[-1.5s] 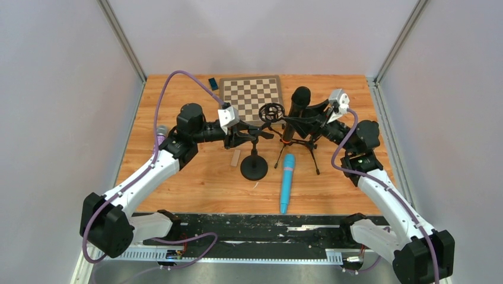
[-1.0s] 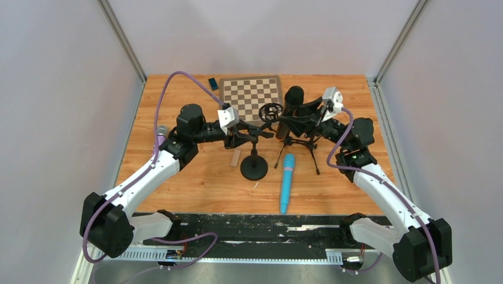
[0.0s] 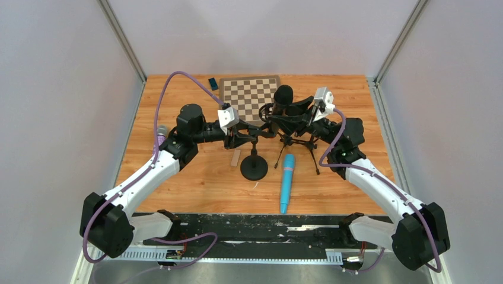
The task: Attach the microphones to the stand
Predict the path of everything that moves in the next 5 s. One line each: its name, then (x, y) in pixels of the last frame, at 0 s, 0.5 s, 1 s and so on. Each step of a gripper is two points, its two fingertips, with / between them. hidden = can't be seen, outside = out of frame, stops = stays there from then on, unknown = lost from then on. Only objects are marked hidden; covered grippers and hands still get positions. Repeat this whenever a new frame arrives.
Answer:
black microphone: (278, 110) (281, 112) (284, 115) (282, 112) (279, 112) (276, 113) (272, 115) (267, 118) stops
robot's left gripper: (254, 129)/(256, 138) (253, 129)/(256, 138) (254, 129)/(256, 138) (253, 130)/(255, 139) (252, 130)/(254, 139) (252, 130)/(254, 139) (250, 124)/(256, 144) (248, 124)/(255, 146) (239, 119)/(250, 140) (233, 125)/(245, 144) (232, 128)/(245, 148)
robot's right gripper: (269, 114)/(273, 106) (274, 116)/(279, 108) (276, 115)/(280, 109) (273, 113)/(278, 108) (270, 112)/(276, 108) (266, 114)/(272, 108) (260, 118)/(266, 112) (255, 122)/(260, 115) (256, 120)/(262, 114) (251, 126)/(265, 112) (257, 128)/(275, 112)

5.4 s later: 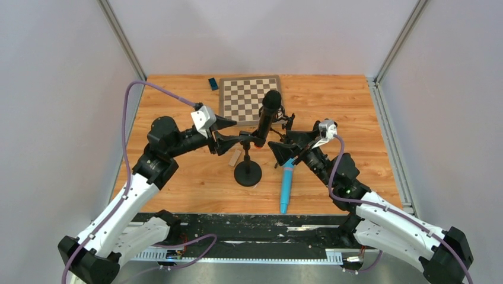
black microphone: (266, 118) (266, 118) (266, 119) (266, 128) (266, 129) (266, 129) (266, 129) (266, 129) (266, 129) (266, 127) (264, 115)
robot's left gripper: (236, 123)/(244, 137) (251, 129)/(251, 131) (249, 135)/(249, 135) (250, 141)/(250, 141) (249, 139)/(251, 146) (232, 138)/(244, 158) (235, 157)/(245, 174) (244, 151)/(252, 165) (251, 152)/(254, 158) (252, 152)/(254, 157) (250, 145)/(253, 149)
robot's right gripper: (269, 141)/(286, 132) (271, 148)/(288, 143) (270, 150)/(286, 146) (270, 150)/(286, 146) (270, 150)/(286, 147) (270, 152)/(286, 149) (273, 150)/(290, 148) (276, 149)/(292, 147) stops

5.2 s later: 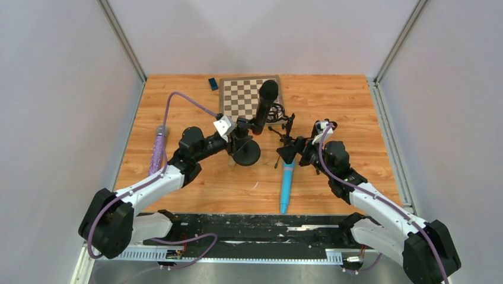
black microphone: (263, 106) (255, 97) (233, 85) (206, 76) (192, 75) stops
black round-base microphone stand: (247, 144) (230, 137) (216, 129) (202, 123) (196, 122) stops
robot's left gripper: (249, 131)/(252, 136) (234, 124)/(238, 128) (218, 116)/(223, 119) (194, 109)/(200, 111) (190, 109)/(195, 110) (190, 111)/(195, 111) (186, 107)/(200, 109) (180, 103)/(201, 107) (174, 112)/(196, 115) (182, 132)/(200, 132) (192, 153)/(207, 148)

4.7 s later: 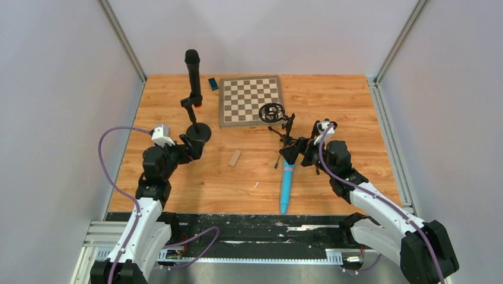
black tripod stand with ring shock mount: (281, 131) (281, 131) (281, 131) (281, 131) (281, 131) (281, 131) (280, 133) (277, 136) (269, 141) (256, 145) (252, 146)
robot's left gripper: (186, 145)/(203, 141) (195, 165)/(210, 158) (195, 169)/(214, 164) (200, 146)/(220, 147) (211, 127)/(229, 128) (206, 130)/(223, 131) stops
robot's right gripper: (280, 150)/(297, 148) (279, 147)/(296, 145) (283, 134)/(300, 133) (285, 121)/(303, 120) (281, 113)/(299, 115) (283, 112)/(297, 116) (281, 115)/(287, 117) (278, 118)/(282, 120) (269, 124)/(272, 125) (256, 128)/(258, 128) (250, 131)/(252, 131)

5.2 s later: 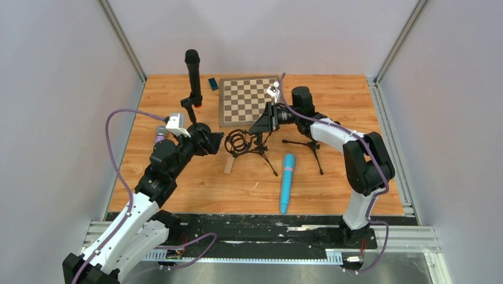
purple glitter microphone: (158, 151) (158, 151) (158, 151) (158, 151) (158, 151) (158, 151) (158, 151) (160, 151) (170, 153) (184, 158) (190, 149)
robot's left gripper: (204, 132)/(222, 132) (204, 133)/(222, 133) (203, 133)/(222, 133) (200, 134)/(219, 133) (184, 140)/(207, 139) (155, 158)/(177, 152) (144, 166)/(165, 159) (152, 162)/(166, 158) (164, 162)/(173, 159) (183, 168)/(191, 165) (184, 162)/(192, 159)
robot's right gripper: (249, 130)/(251, 130) (251, 127)/(255, 128) (253, 120)/(263, 121) (263, 117)/(277, 115) (265, 125)/(280, 123) (264, 129)/(278, 127) (263, 132)/(276, 130) (263, 133)/(276, 131) (263, 134)/(277, 132) (264, 133)/(278, 131) (266, 130)/(280, 127)

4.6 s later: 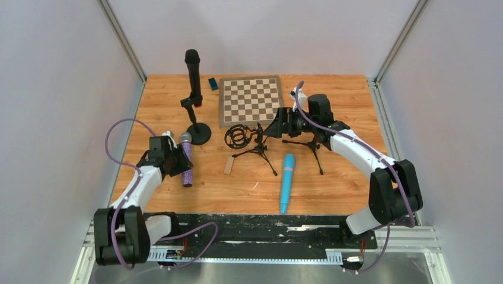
purple glitter microphone: (186, 159) (191, 146) (199, 133) (223, 125) (249, 121) (247, 116) (249, 118) (250, 119) (251, 121) (254, 121) (257, 123)
robot's left gripper: (184, 169)/(192, 166) (184, 156)/(192, 154) (192, 145)/(200, 146) (217, 136)/(221, 140) (240, 130)/(244, 134) (240, 127)/(243, 132) (241, 128)/(245, 133) (244, 130)/(247, 135) (242, 128)/(247, 136) (232, 126)/(242, 129) (208, 128)/(229, 125)
robot's right gripper: (265, 132)/(278, 130) (267, 129)/(281, 126) (266, 128)/(279, 124) (255, 128)/(264, 122) (256, 129)/(259, 118) (251, 132)/(251, 122) (247, 123)/(245, 114) (245, 118)/(244, 114) (244, 119)/(243, 114) (246, 120)/(248, 116) (249, 123)/(252, 119)

